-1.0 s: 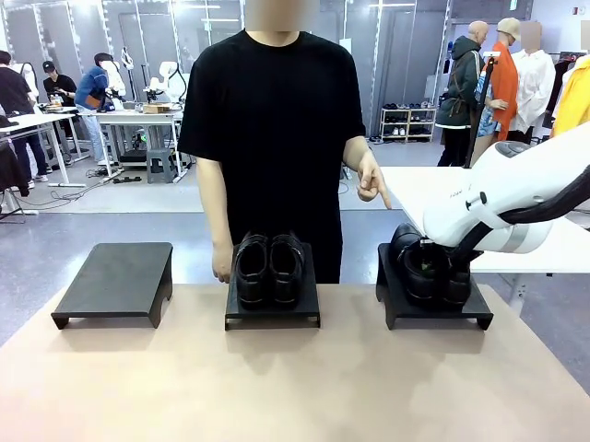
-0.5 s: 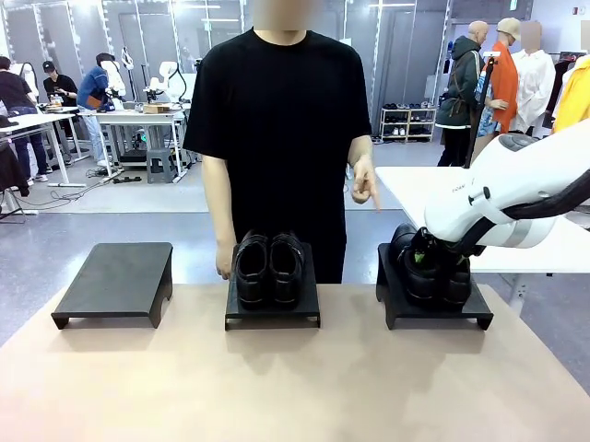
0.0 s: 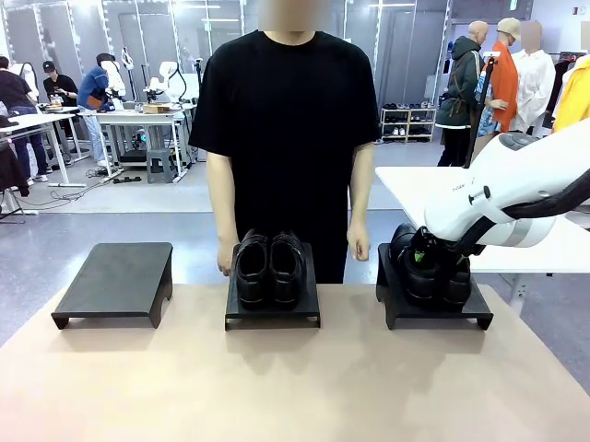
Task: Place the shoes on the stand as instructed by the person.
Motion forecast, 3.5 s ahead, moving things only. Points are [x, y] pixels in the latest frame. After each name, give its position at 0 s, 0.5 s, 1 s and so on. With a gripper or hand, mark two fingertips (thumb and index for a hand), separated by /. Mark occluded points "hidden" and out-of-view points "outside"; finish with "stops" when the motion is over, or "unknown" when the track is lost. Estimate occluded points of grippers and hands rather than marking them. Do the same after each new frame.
human hand on the right: [353, 257]/[363, 260] [343, 265]/[349, 270] [340, 268]/[345, 274] [342, 271]/[347, 274] [341, 272]/[346, 275] [337, 273]/[343, 275] [333, 274]/[340, 275] [332, 274]/[338, 275]
robot's right gripper: [453, 262]/[418, 258] [453, 262]/[418, 258] [460, 249]/[423, 239] [539, 254]/[509, 222] outside outside outside outside

